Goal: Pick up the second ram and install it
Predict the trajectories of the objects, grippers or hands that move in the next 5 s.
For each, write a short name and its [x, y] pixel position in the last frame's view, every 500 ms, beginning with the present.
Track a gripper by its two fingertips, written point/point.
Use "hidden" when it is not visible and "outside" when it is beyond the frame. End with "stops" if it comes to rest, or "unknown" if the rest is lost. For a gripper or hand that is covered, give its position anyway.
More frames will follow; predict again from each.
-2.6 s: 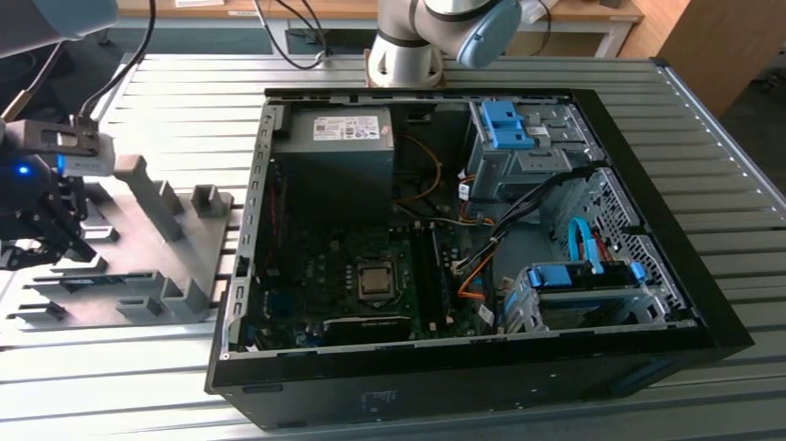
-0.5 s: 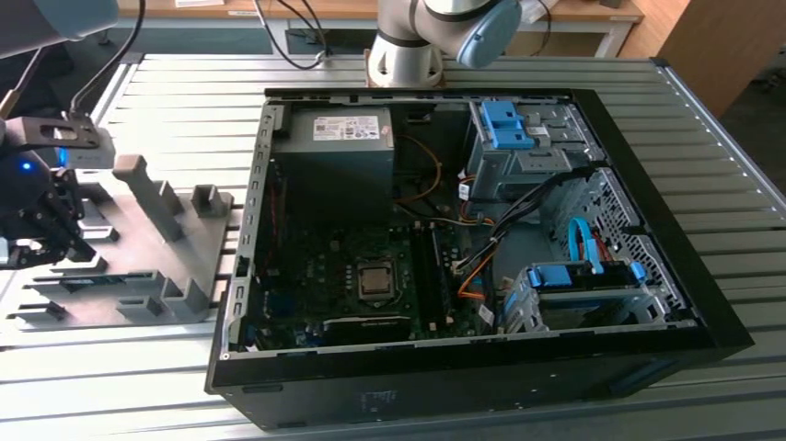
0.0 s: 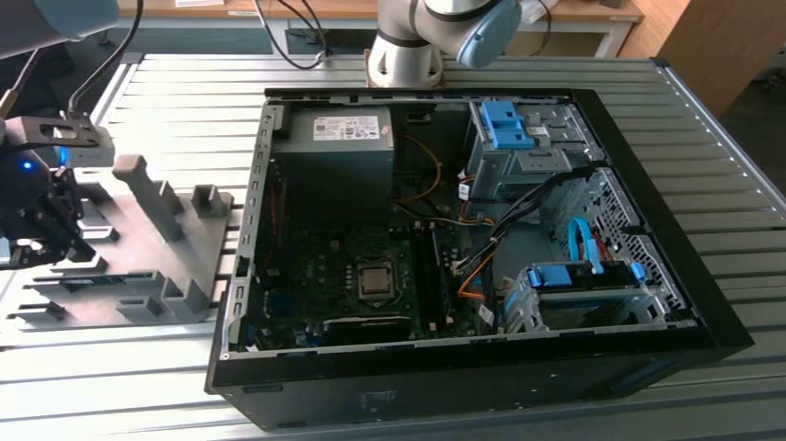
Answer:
gripper: [87, 266]/[87, 266] [87, 266]/[87, 266] [89, 262]/[86, 269] [91, 256]/[83, 276] [91, 261]/[83, 280] [99, 263]/[92, 282] [102, 265]/[96, 284] [104, 271]/[98, 290] [107, 278]/[101, 297] stops

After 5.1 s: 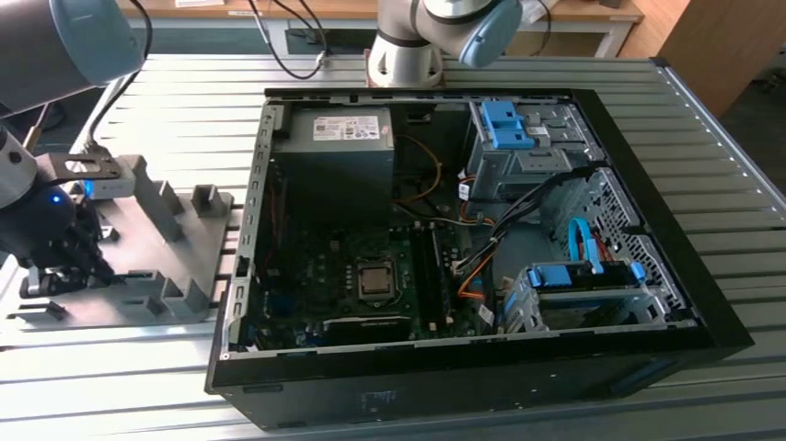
green RAM stick: [93, 281] [93, 278] [93, 278] [93, 277] [92, 276] [89, 272] [87, 269] [84, 265] [81, 262] [76, 257] [72, 253]
gripper: [108, 282]/[104, 294] [106, 287]/[105, 290] [106, 287]/[105, 289] [106, 287]/[106, 289] [105, 286]/[104, 289] [101, 282]/[100, 285] [96, 278]/[95, 281] [92, 274]/[91, 277] [88, 270]/[87, 273] [83, 266]/[82, 269] [79, 262]/[78, 265]

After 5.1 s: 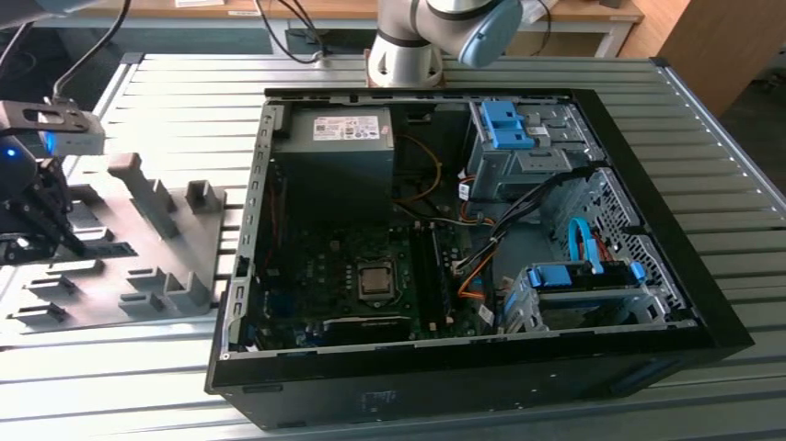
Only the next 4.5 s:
green RAM stick: [71, 252] [67, 248] [63, 244] [59, 240] [55, 236] [52, 233] [46, 228] [41, 222] [36, 217] [32, 213]
gripper: [78, 262]/[77, 265] [73, 258]/[72, 260] [68, 253]/[67, 256] [64, 250]/[63, 253] [59, 245]/[58, 248] [55, 241]/[53, 244] [50, 237]/[48, 240] [44, 232]/[43, 235] [38, 227]/[37, 230] [33, 222]/[32, 226]

